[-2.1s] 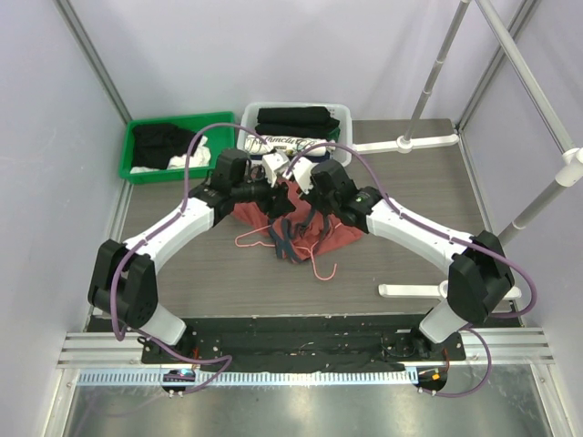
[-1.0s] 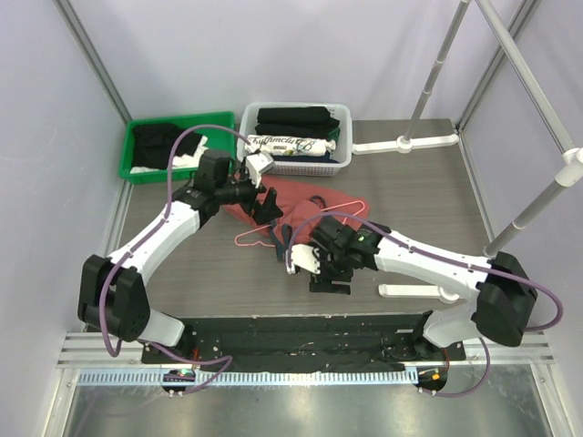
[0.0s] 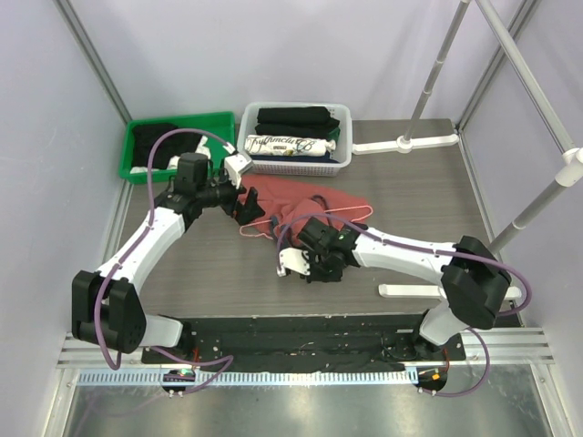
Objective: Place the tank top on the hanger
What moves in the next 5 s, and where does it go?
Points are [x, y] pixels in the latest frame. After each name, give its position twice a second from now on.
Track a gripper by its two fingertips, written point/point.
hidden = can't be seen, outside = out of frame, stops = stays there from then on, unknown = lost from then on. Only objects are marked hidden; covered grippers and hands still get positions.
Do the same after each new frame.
red tank top with dark trim: [299, 208] [297, 217] [300, 210] [302, 198] [306, 174] [304, 170] [304, 173] [301, 177] [296, 181] [296, 183] [297, 187]
pink wire hanger: [309, 230] [312, 221] [309, 197] [305, 169] [305, 128] [301, 118] [302, 120] [295, 121] [289, 125] [289, 127] [293, 135]
robot's left gripper: [246, 191]/[264, 212] [246, 187]/[264, 209] [248, 167]/[265, 191] [240, 136]/[257, 168] [242, 133]/[258, 169] [276, 132]/[288, 168] [287, 142]/[288, 144] [279, 115]/[280, 116] [264, 107]/[264, 107] [245, 81]/[269, 122] [246, 83]/[267, 126]
robot's right gripper: [325, 278]/[325, 278] [314, 235]/[314, 235] [312, 180]/[312, 179] [321, 125]/[321, 125] [329, 77]/[329, 77] [324, 66]/[324, 66] [323, 67]/[323, 67] [321, 74]/[321, 73] [324, 70]/[325, 69] [324, 75]/[324, 75] [322, 84]/[322, 84]

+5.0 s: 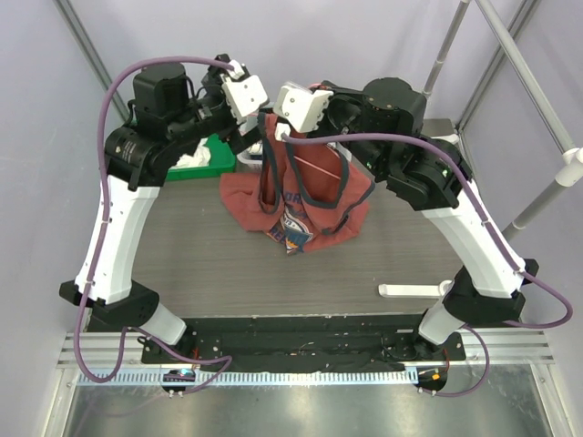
pink wire hanger: [293, 135] [295, 144] [295, 155] [293, 154] [294, 145] [296, 140] [295, 136] [295, 135] stops
robot's left gripper: [246, 83]/[267, 126] [268, 115]/[276, 155] [278, 138]/[279, 145] [280, 146]/[280, 148] [277, 143]/[277, 144] [275, 139]/[275, 140] [273, 137]/[273, 138] stops
robot's right gripper: [322, 84]/[322, 84] [314, 95]/[314, 95] [311, 98]/[311, 98] [310, 99]/[310, 99] [309, 113]/[323, 76] [344, 114]/[370, 76] [372, 135]/[387, 117] [354, 152]/[362, 142] [357, 144]/[362, 139] [357, 141]/[369, 130] [354, 136]/[364, 127]

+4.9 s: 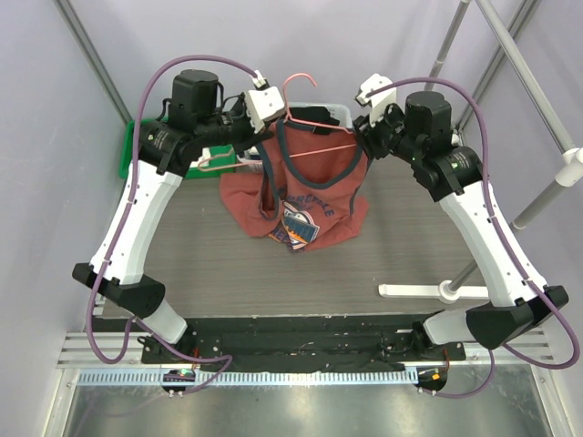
pink wire hanger: [295, 131] [295, 130] [297, 130] [301, 131] [301, 128] [302, 124] [305, 121] [303, 128] [301, 134] [301, 130] [306, 123]
robot's left gripper: [273, 132]/[273, 134] [273, 131]/[273, 132] [276, 131]/[276, 132] [283, 132]/[284, 133] [285, 129]/[285, 130] [287, 124]/[287, 125] [288, 121]/[289, 122] [288, 128]/[288, 129] [285, 128]/[286, 129] [273, 126]/[275, 130] [254, 111]/[272, 150]
robot's right gripper: [355, 137]/[366, 127] [357, 131]/[357, 131] [344, 114]/[344, 114] [316, 115]/[316, 115] [307, 123]/[309, 119] [309, 122]/[324, 96] [336, 121]/[352, 91] [340, 128]/[353, 100] [340, 129]/[340, 128] [340, 127]/[341, 125] [346, 120]/[347, 118]

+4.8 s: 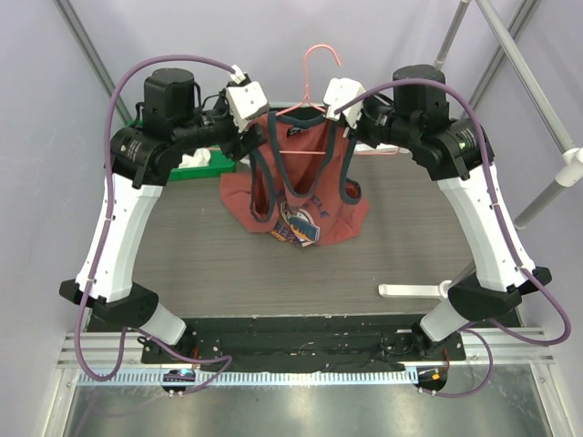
red tank top with dark trim: [297, 182] [297, 179] [297, 177] [297, 178] [297, 179] [298, 184] [299, 190] [311, 174] [327, 153] [360, 146] [391, 148]
pink wire hanger: [304, 125] [307, 121] [311, 118] [310, 119] [309, 120] [310, 128] [311, 137] [328, 112] [353, 83] [393, 67] [431, 68]
robot's left gripper: [258, 117]/[268, 140] [244, 102]/[265, 143] [205, 104]/[223, 146] [223, 120]/[230, 152] [239, 132]/[240, 148] [242, 151]/[243, 152] [253, 180]/[253, 181] [260, 161]/[260, 161] [290, 139]/[290, 140] [333, 128]/[333, 129] [365, 126]/[365, 127]
robot's right gripper: [344, 122]/[345, 120] [349, 116]/[350, 114] [351, 116]/[352, 114] [350, 117]/[350, 115] [348, 118]/[349, 117] [346, 130]/[347, 125] [342, 134]/[347, 122] [343, 140]/[356, 109] [343, 168]/[355, 131] [343, 226]/[344, 195] [364, 260]/[363, 231]

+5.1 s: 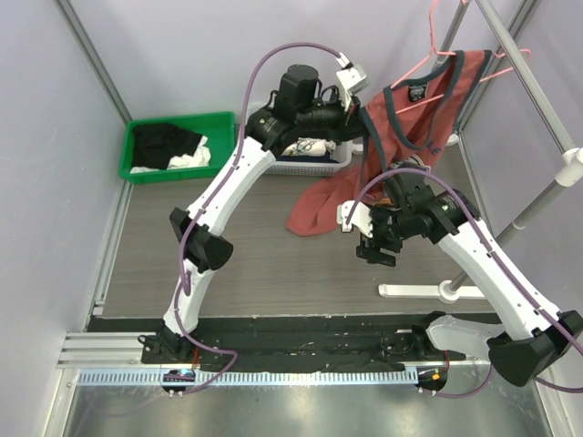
red tank top with dark trim: [396, 148] [405, 161] [405, 169] [405, 173] stops
pink wire hanger: [438, 68] [453, 89] [453, 105] [450, 112] [447, 116] stops
robot's left gripper: [371, 130]/[372, 131] [381, 147]/[382, 148] [382, 153]/[382, 154] [376, 162]/[376, 163] [374, 159]/[375, 160] [371, 161]/[372, 162] stops
robot's right gripper: [368, 261]/[368, 233] [384, 198]/[397, 173] [410, 158]/[424, 142] [426, 138]/[438, 122] [437, 140]/[446, 124] [451, 146]/[457, 128] [453, 141]/[458, 119] [445, 131]/[446, 115] [454, 117]/[457, 104] [442, 112]/[444, 100] [434, 111]/[436, 100]

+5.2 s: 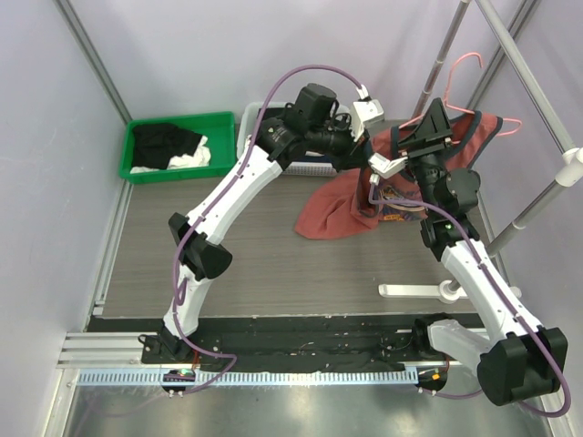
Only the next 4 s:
red tank top with dark trim: [405, 175] [405, 176] [404, 177] [406, 175] [407, 174] [410, 170] [414, 166] [416, 172] [416, 175]
pink wire hanger: [446, 118] [446, 120] [443, 120] [445, 116] [446, 112] [445, 106] [458, 94] [465, 106] [465, 112]
robot's left gripper: [369, 164]/[369, 165] [370, 165]/[370, 166] [369, 165]/[370, 166] [369, 159]/[372, 167] [364, 148]/[376, 177] [355, 136]/[368, 166] [348, 131]/[361, 160] [345, 127]/[359, 157] [345, 127]/[359, 157]
robot's right gripper: [433, 111]/[434, 99] [436, 94]/[436, 89] [433, 93]/[433, 93] [439, 88]/[439, 87] [441, 83]/[441, 82] [446, 74]/[446, 73] [462, 60]/[462, 59] [471, 71]/[471, 70] [470, 83]/[470, 81]

